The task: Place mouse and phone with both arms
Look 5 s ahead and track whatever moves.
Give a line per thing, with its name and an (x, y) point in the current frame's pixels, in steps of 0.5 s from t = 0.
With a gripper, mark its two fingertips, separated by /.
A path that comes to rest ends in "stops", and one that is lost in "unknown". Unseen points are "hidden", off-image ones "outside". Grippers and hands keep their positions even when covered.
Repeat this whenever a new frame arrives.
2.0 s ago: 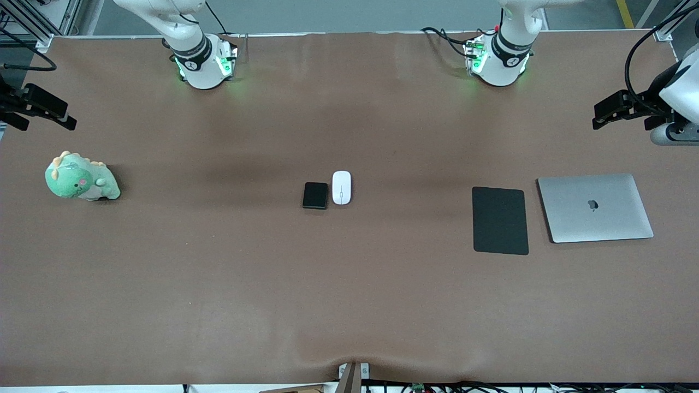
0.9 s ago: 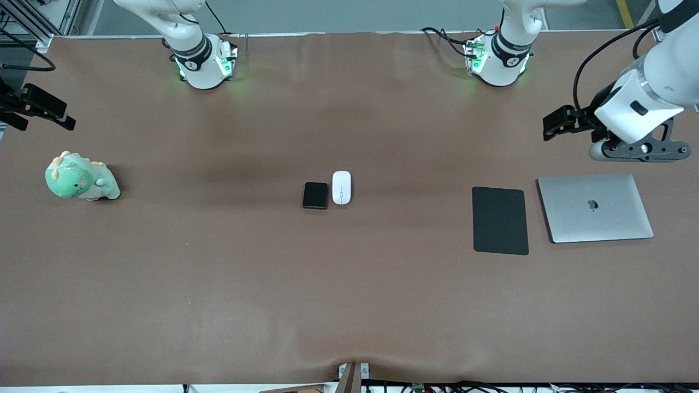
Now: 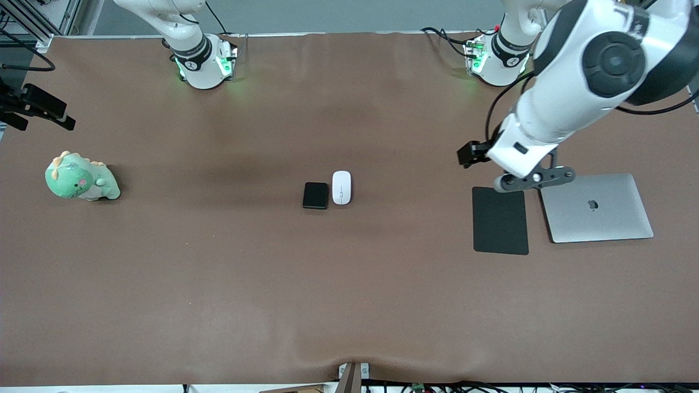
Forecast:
robot's left gripper: (465, 164)/(505, 159) (419, 170)/(456, 163) (387, 180)/(421, 170) (363, 185)/(395, 176) (338, 185)/(370, 178) (336, 190)/(365, 186) (326, 190)/(355, 188) stops
robot's right gripper: (29, 127)/(73, 126) (30, 128)/(74, 128) (37, 135)/(80, 134) (47, 143)/(88, 142) (51, 148)/(92, 147) (60, 156)/(99, 156) (63, 158)/(102, 158) (64, 159)/(104, 159) (70, 162)/(109, 161) (75, 164)/(113, 163) (94, 170)/(131, 167)

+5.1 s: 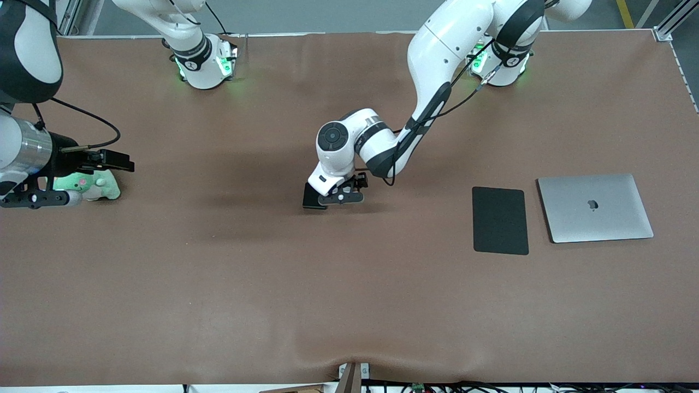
white computer mouse: (342, 187) (342, 187) (342, 187) hidden hidden (447, 223) (500, 227) (534, 220) (541, 216) (525, 217) (506, 216)
small black phone: (316, 195) (316, 195) (316, 195) (316, 195) (316, 195) (316, 195) (316, 195) (316, 195) (315, 196) (309, 198) (282, 203)
robot's left gripper: (329, 191)/(356, 189) (331, 191)/(355, 189) (335, 191)/(352, 190) (337, 196)/(355, 194) (377, 223)/(397, 216) (452, 238)/(473, 230) (494, 240)/(516, 234) (526, 230)/(548, 228) (534, 222)/(555, 223) (515, 222)/(534, 224) (493, 219)/(512, 222)
robot's right gripper: (95, 170)/(132, 167) (120, 173)/(157, 168) (147, 180)/(183, 176) (179, 189)/(214, 187) (232, 195)/(266, 196) (273, 205)/(304, 205) (293, 205)/(322, 203) (301, 199)/(328, 196) (302, 197)/(329, 196) (300, 199)/(322, 199) (272, 202)/(295, 206)

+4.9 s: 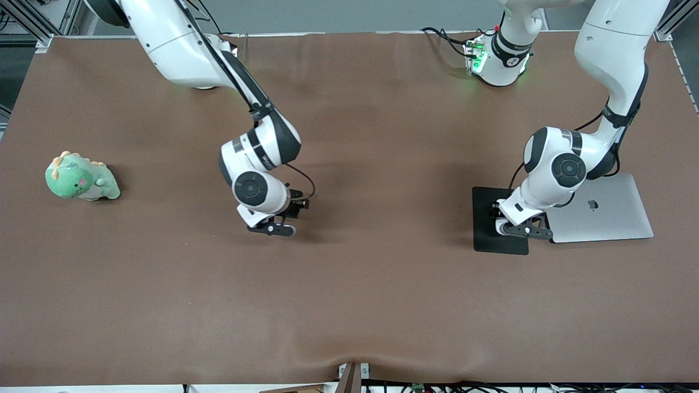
small black phone: (289, 203) (248, 205) (197, 202) (171, 196) (158, 194) stops
robot's left gripper: (495, 219)/(513, 222) (492, 218)/(511, 221) (491, 219)/(520, 224) (504, 219)/(536, 223) (524, 204)/(559, 207) (548, 185)/(588, 187) (568, 166)/(613, 167) (605, 132)/(653, 134) (599, 120)/(648, 122) (595, 129)/(644, 132) (599, 130)/(647, 132)
robot's right gripper: (278, 202)/(301, 204) (240, 204)/(263, 207) (185, 204)/(207, 204) (160, 195)/(182, 195) (145, 194)/(167, 192) (152, 192)/(173, 191) (141, 194)/(168, 193) (116, 209)/(146, 205) (96, 233)/(132, 228) (54, 213)/(97, 208) (36, 144)/(81, 138)

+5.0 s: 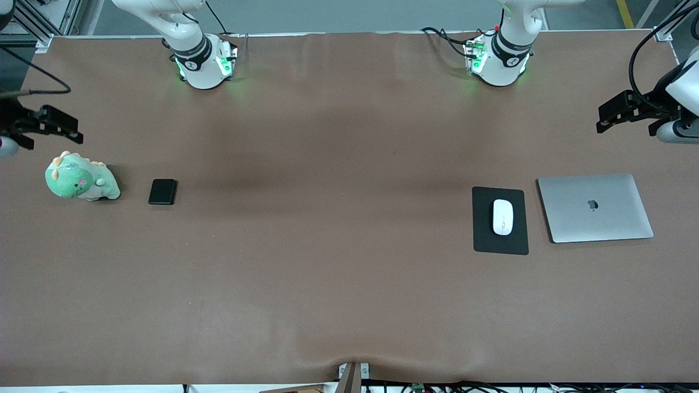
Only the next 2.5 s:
robot's right gripper: (36, 145)/(81, 140) (45, 127)/(89, 121) (32, 130)/(79, 125) (32, 137)/(79, 131) (27, 129)/(76, 121) (33, 145)/(79, 139)

